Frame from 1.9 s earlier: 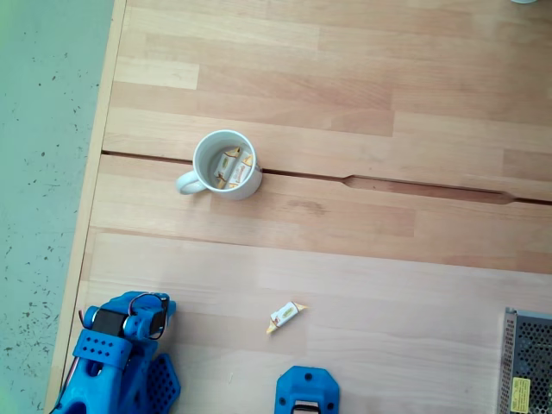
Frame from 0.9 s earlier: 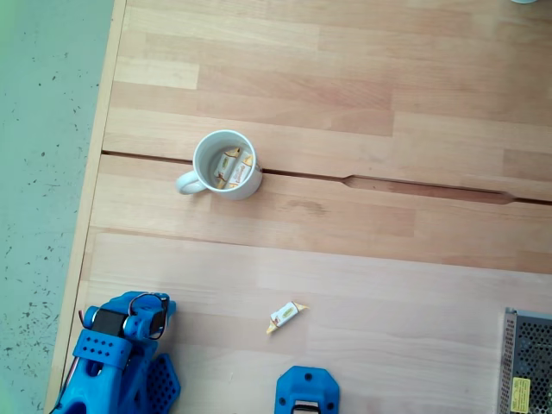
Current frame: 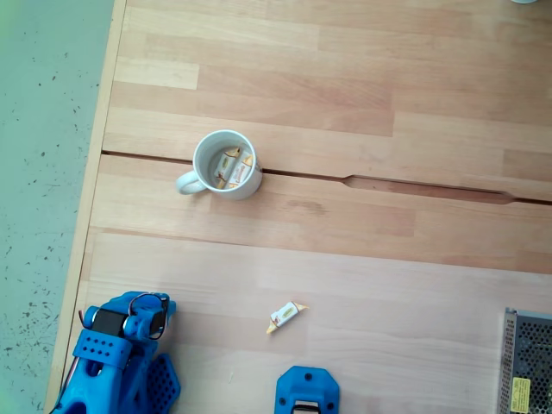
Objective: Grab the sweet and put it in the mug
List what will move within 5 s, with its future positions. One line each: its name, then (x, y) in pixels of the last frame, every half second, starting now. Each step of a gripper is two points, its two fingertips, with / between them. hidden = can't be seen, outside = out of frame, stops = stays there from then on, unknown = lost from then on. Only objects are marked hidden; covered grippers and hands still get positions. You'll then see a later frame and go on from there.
blue robot gripper: (166, 304)/(172, 306) (166, 299)/(172, 303) (166, 295)/(172, 299) (189, 306)/(195, 310) (224, 295)/(229, 300) (243, 294)/(249, 300) (256, 295)/(263, 301) (267, 304)/(278, 318) (277, 319)/(296, 344) (281, 312)/(301, 335) (281, 306)/(301, 327)

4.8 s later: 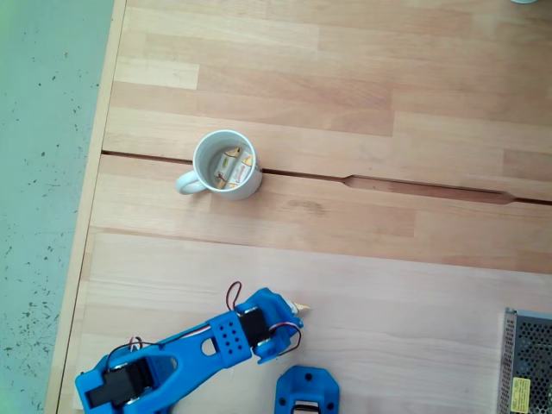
white and gold wrapped sweet: (285, 315) (285, 314) (285, 314) (285, 314) (285, 314) (285, 314) (280, 310) (273, 306) (260, 288) (231, 243) (219, 201)
blue robot gripper: (281, 306)/(301, 326) (280, 307)/(300, 329) (279, 307)/(299, 332) (278, 307)/(299, 333) (281, 306)/(304, 331) (281, 306)/(303, 331) (277, 303)/(294, 324) (271, 299)/(284, 314) (256, 282)/(269, 297) (224, 236)/(243, 249) (212, 194)/(232, 204)

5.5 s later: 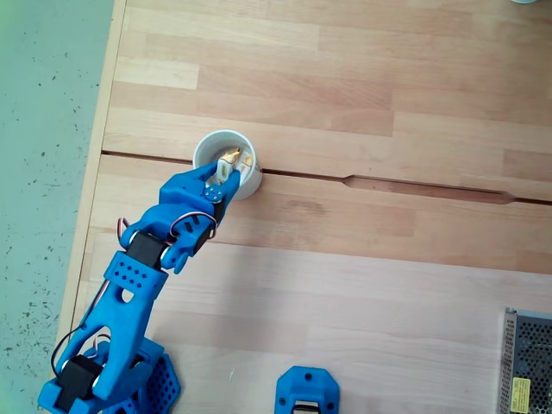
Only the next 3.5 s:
white and gold wrapped sweet: (224, 170) (190, 148) (204, 154) (216, 158) (225, 158) stops
blue robot gripper: (216, 163)/(237, 171) (182, 141)/(204, 145) (196, 149)/(217, 154) (206, 154)/(229, 159) (208, 154)/(237, 162) (204, 161)/(228, 169) (187, 210)/(197, 214) (168, 254)/(174, 257)

